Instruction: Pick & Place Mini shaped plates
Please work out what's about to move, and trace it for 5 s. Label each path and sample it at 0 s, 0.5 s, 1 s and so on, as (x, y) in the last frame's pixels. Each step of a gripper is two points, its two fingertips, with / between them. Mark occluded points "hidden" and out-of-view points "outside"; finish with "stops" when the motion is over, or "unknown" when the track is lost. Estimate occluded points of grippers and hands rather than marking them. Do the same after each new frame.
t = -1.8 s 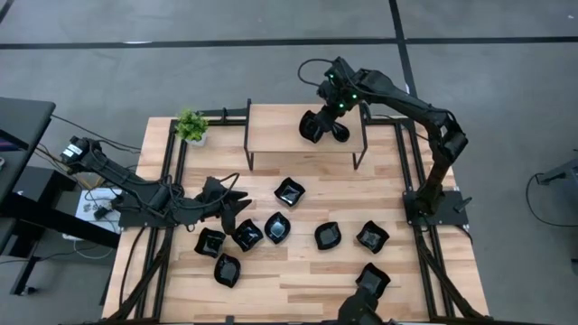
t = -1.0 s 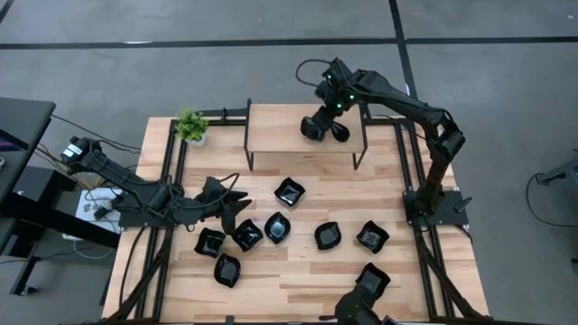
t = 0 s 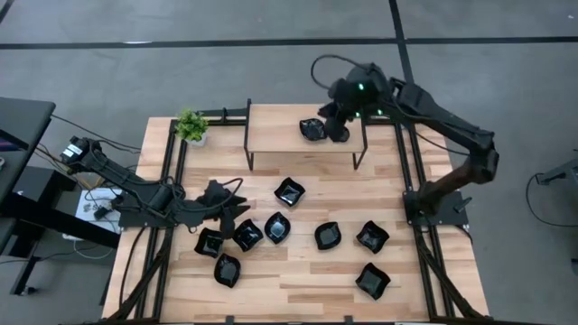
robot's left gripper: (247, 200)/(250, 207) (245, 226)/(246, 232) (260, 246)/(260, 251) (260, 250)/(260, 256) (264, 241)/(264, 249) (265, 236)/(266, 245) stops
robot's right gripper: (316, 114)/(318, 111) (308, 175)/(309, 172) (336, 228)/(337, 225) (336, 250)/(338, 248) (325, 233)/(327, 230) (328, 219)/(331, 214) (333, 229)/(339, 221) (333, 227)/(340, 222) (334, 230)/(341, 225) (333, 233)/(340, 228) (332, 233)/(338, 229)

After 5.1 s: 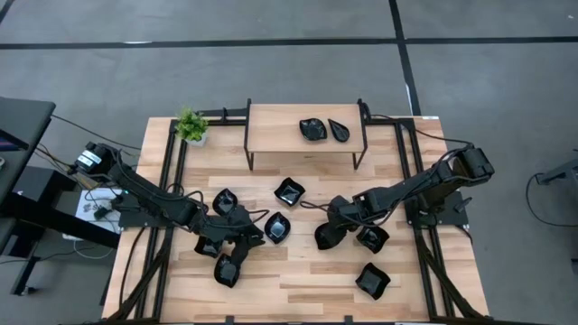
black leaf-shaped mini plate: (328, 236) (328, 236) (327, 237) (326, 239) (320, 238) (309, 219) (307, 183) (312, 144) (316, 110) (319, 115) (316, 122)
robot's left gripper: (264, 234)/(265, 243) (264, 234)/(265, 243) (264, 234)/(265, 243) (264, 235)/(265, 243) (263, 236)/(264, 244) (263, 237)/(264, 245) (265, 231)/(266, 239) (268, 211)/(271, 218) (269, 201)/(273, 207) stops
robot's right gripper: (332, 233)/(338, 229) (333, 235)/(339, 230) (331, 235)/(335, 232) (333, 232)/(333, 232) (331, 230)/(331, 230) (317, 214)/(317, 214) (308, 154)/(308, 154) (323, 108)/(323, 108) (321, 100)/(321, 100) (324, 103)/(324, 103) (315, 112)/(315, 112)

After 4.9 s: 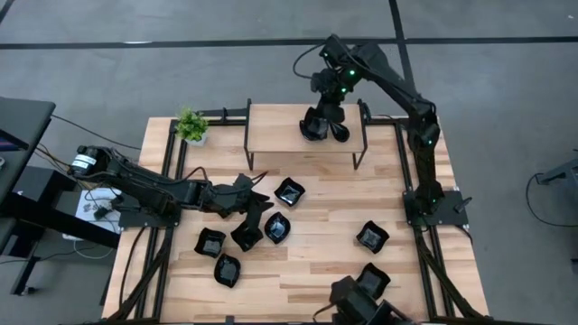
robot's left gripper: (270, 199)/(274, 204) (270, 200)/(274, 206) (270, 203)/(274, 209) (270, 203)/(274, 209) (270, 203)/(274, 209) (271, 205)/(274, 211) (268, 214)/(270, 221) (266, 215)/(267, 222) (266, 213)/(268, 220) (266, 203)/(268, 211) (267, 206)/(269, 212)
robot's right gripper: (317, 112)/(317, 112) (316, 114)/(316, 114) (316, 116)/(316, 116) (316, 117)/(317, 116) (317, 109)/(317, 105) (311, 104)/(311, 99) (319, 139)/(319, 134) (338, 167)/(339, 161) (355, 187)/(354, 180) (356, 181)/(356, 175) (338, 202)/(338, 197)

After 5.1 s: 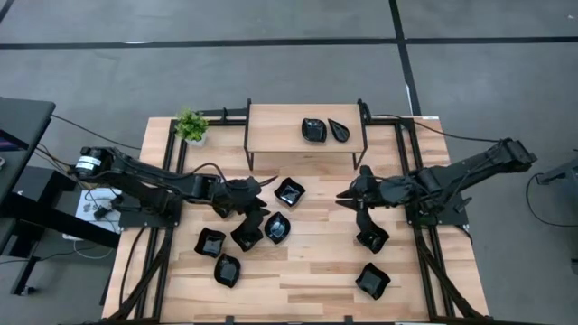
robot's left gripper: (267, 206)/(270, 213) (267, 208)/(270, 215) (270, 214)/(274, 221) (270, 217)/(273, 223) (269, 219)/(273, 225) (270, 218)/(274, 224) (271, 218)/(274, 225) (270, 220)/(273, 226) (271, 221)/(273, 225) (274, 223)/(274, 223) (276, 221)/(276, 221)

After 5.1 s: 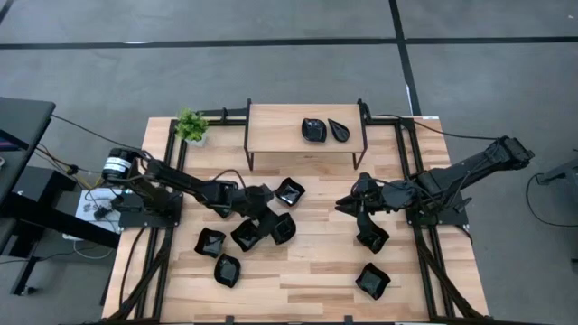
black leaf-shaped mini plate: (283, 228) (285, 199) (298, 165) (306, 142) (312, 122) (312, 122) (312, 123) (317, 127) stops
robot's left gripper: (278, 217)/(278, 217) (278, 186)/(278, 186) (288, 156)/(288, 156) (303, 126)/(303, 126) (299, 118)/(299, 118) (298, 118)/(298, 118) (300, 120)/(300, 120) (306, 125)/(306, 125) (304, 123)/(304, 123) (302, 121)/(304, 121) (304, 122)/(309, 124)
robot's right gripper: (335, 210)/(336, 205) (335, 209)/(336, 205) (336, 205)/(336, 201) (346, 188)/(346, 182) (344, 173)/(346, 168) (339, 171)/(341, 166) stops

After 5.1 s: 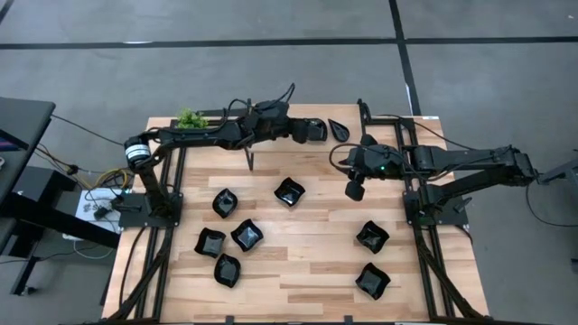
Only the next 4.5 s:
robot's left gripper: (304, 121)/(309, 123) (302, 142)/(304, 147) (250, 187)/(249, 194) (243, 212)/(242, 218) (231, 231)/(230, 237) (222, 206)/(225, 209) (220, 192)/(224, 195) (218, 192)/(223, 197) (217, 195)/(223, 201) (217, 196)/(223, 202)
robot's right gripper: (336, 169)/(338, 164) (333, 169)/(335, 164) (320, 181)/(322, 177) (292, 207)/(293, 202) (291, 233)/(292, 228) (298, 238)/(299, 233) (302, 203)/(303, 198) (307, 203)/(307, 198) (309, 210)/(309, 205) (309, 210)/(309, 205)

